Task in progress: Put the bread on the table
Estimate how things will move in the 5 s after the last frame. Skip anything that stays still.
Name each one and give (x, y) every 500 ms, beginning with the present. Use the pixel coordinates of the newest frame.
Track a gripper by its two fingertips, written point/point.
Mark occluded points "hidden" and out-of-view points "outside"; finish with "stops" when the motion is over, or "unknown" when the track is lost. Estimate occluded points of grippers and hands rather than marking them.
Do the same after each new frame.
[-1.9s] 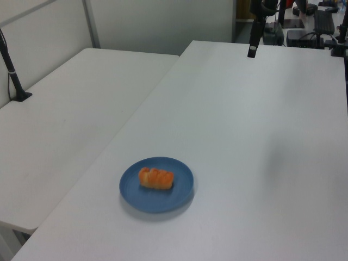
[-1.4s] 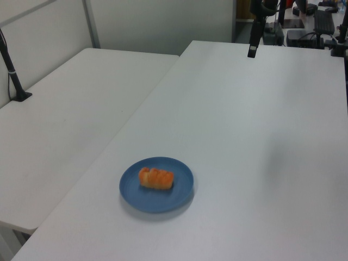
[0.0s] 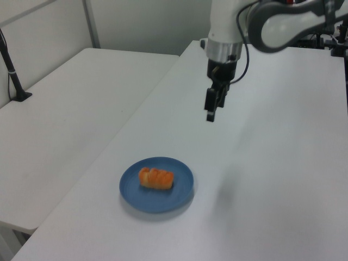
orange bread roll: (156, 179) (156, 179) (156, 179) (156, 179) (155, 178) (154, 171) (157, 150) (177, 121) (203, 95) (214, 77) (208, 79)
gripper: (220, 107)/(211, 120) (193, 128)/(181, 142) (171, 147)/(157, 163) (162, 157)/(149, 173) (160, 172)/(153, 182) (156, 173)/(155, 175) (157, 147)/(156, 149) (177, 117)/(176, 118) (208, 93)/(208, 94) (219, 73)/(218, 74) (209, 79)/(209, 80)

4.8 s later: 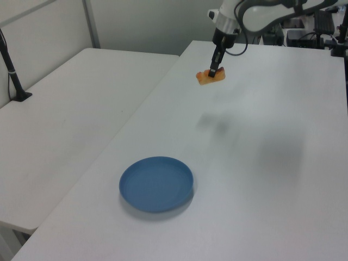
orange bread roll: (210, 76) (203, 86) (203, 96) stops
gripper: (212, 75)/(211, 76) (205, 85)/(204, 86) (204, 94)/(203, 95) (205, 97)/(203, 100) (208, 89)/(202, 101) (213, 83)/(206, 94) (244, 57)/(231, 64) (285, 24)/(268, 30) (293, 24)/(278, 32) (272, 42)/(264, 52) (259, 44)/(252, 53)

